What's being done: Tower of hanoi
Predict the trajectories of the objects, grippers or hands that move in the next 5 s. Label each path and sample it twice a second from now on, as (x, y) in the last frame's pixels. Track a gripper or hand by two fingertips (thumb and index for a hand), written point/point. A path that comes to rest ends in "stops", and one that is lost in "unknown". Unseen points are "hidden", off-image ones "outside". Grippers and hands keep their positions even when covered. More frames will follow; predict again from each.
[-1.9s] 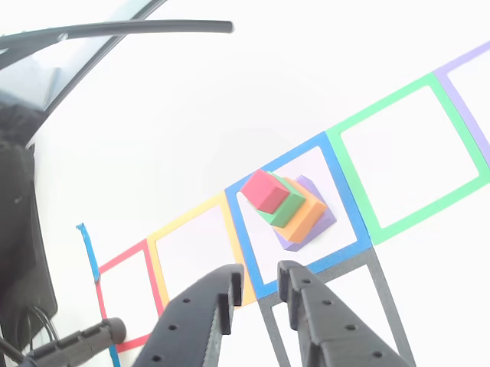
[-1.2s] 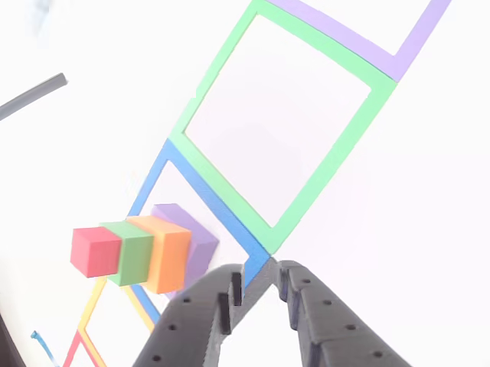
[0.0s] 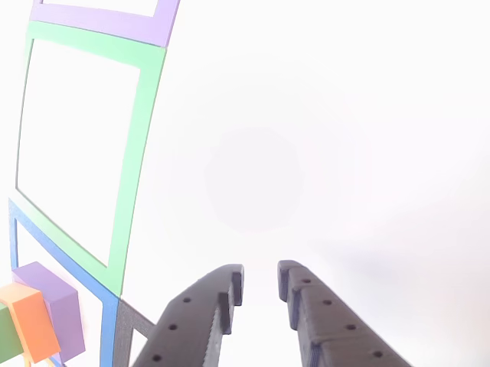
green block: (5, 333) (22, 348) (28, 353) (33, 359) (38, 363) stops
orange block: (29, 322) (52, 339) (58, 345) (63, 351) (67, 356) stops
purple block: (50, 311) (76, 325) (82, 331) (87, 338) (92, 343) stops

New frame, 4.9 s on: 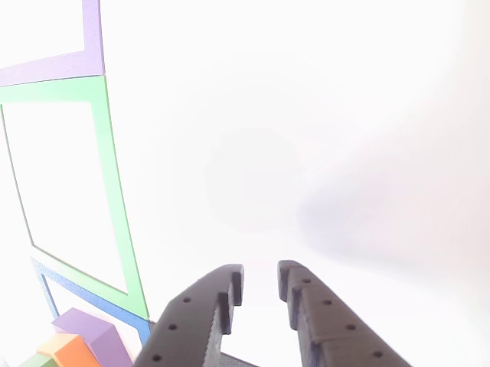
human hand: outside outside outside outside outside outside outside (90, 364)/(41, 330) (80, 365)/(41, 334) outside outside

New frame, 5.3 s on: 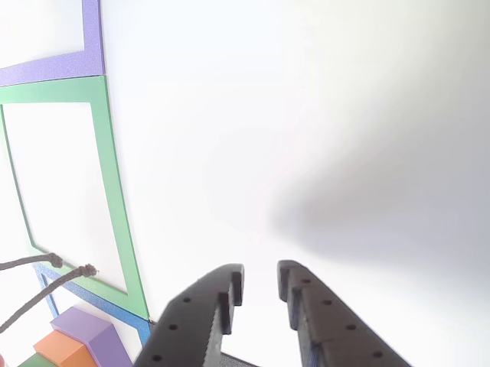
orange block: (66, 355) (66, 355) (66, 355) hidden hidden hidden (5, 11) stops
purple block: (92, 343) (92, 343) (80, 301) (52, 194) (23, 87) (17, 34) (26, 16) (28, 12) stops
human hand: outside outside (100, 314)/(41, 288) (65, 191)/(24, 170) (29, 68)/(7, 51) outside outside outside outside outside outside

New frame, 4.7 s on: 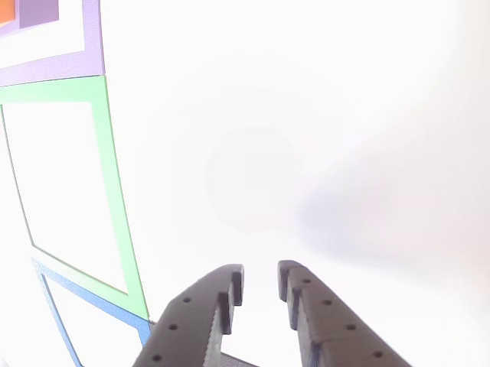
red cube: hidden hidden hidden hidden hidden hidden hidden hidden (401, 33) (395, 157) (322, 236)
green block: hidden hidden hidden hidden hidden hidden hidden hidden (410, 60) (392, 176) (315, 252)
orange block: (5, 9) (5, 9) (5, 9) (5, 9) (5, 9) (5, 9) (5, 9) hidden (420, 86) (391, 196) (309, 271)
purple block: (29, 11) (29, 11) (29, 11) (29, 11) (29, 11) (29, 11) (29, 11) hidden (424, 106) (388, 210) (305, 283)
black gripper: (239, 265)/(283, 262) (239, 265)/(283, 262) (239, 265)/(283, 262) (239, 265)/(283, 262) (239, 265)/(283, 262) (239, 265)/(283, 262) (239, 265)/(283, 262) (239, 265)/(283, 262) (239, 265)/(283, 262) (238, 265)/(283, 262) (199, 265)/(283, 262)

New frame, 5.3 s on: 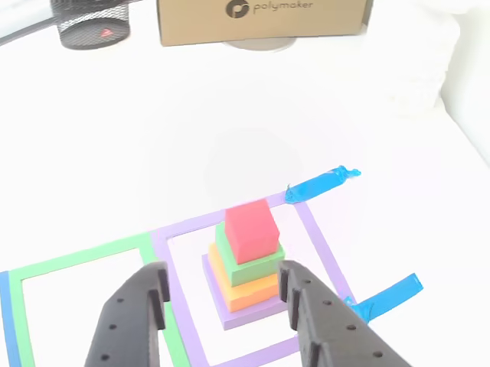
red cube: (252, 231) (192, 284) (154, 301) (148, 289) (202, 262) (222, 283) (238, 296) (239, 278) stops
green block: (249, 252) (194, 307) (160, 327) (155, 321) (204, 300) (223, 320) (237, 331) (239, 318) (248, 327) (267, 335) (295, 289)
orange block: (247, 273) (201, 332) (169, 351) (165, 347) (211, 336) (225, 349) (236, 357) (238, 349) (248, 354) (264, 353) (291, 303)
purple block: (245, 286) (201, 347) (170, 365) (165, 362) (211, 354) (223, 360) (234, 365) (237, 363) (246, 365) (260, 360) (286, 311)
black gripper: (162, 264)/(283, 262) (64, 274)/(283, 262) (55, 276)/(283, 262) (55, 276)/(283, 262) (55, 276)/(283, 262) (86, 271)/(283, 262) (123, 266)/(283, 262) (174, 264)/(283, 262) (195, 264)/(286, 262) stops

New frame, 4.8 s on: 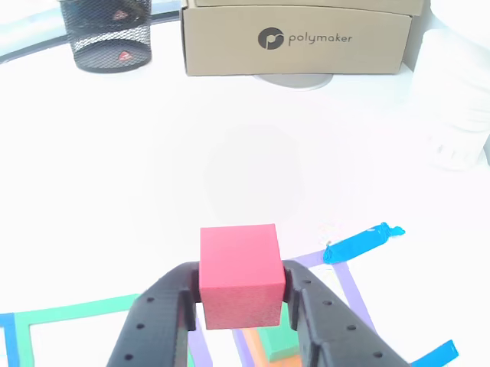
red cube: (242, 276) (242, 276) (242, 276) (242, 276) (242, 276) (242, 276) (242, 276) (220, 310) (182, 324) (137, 273) (119, 239)
green block: (280, 329) (317, 229) (333, 199) (385, 171) (441, 167) hidden hidden hidden (452, 221) (341, 189) (244, 164)
orange block: (276, 344) (313, 242) (327, 218) (374, 200) (439, 204) (469, 203) (488, 200) (475, 241) (435, 260) (332, 213) (245, 180)
purple block: (271, 352) (309, 248) (322, 229) (364, 221) (424, 237) (456, 246) (478, 252) (461, 280) (421, 286) (323, 229) (243, 192)
black gripper: (195, 264)/(286, 262) (195, 264)/(286, 262) (195, 264)/(286, 262) (195, 264)/(286, 262) (195, 264)/(286, 262) (195, 264)/(286, 262) (195, 264)/(286, 262) (150, 265)/(284, 262) (162, 264)/(283, 262) (217, 264)/(283, 262) (217, 264)/(283, 262)

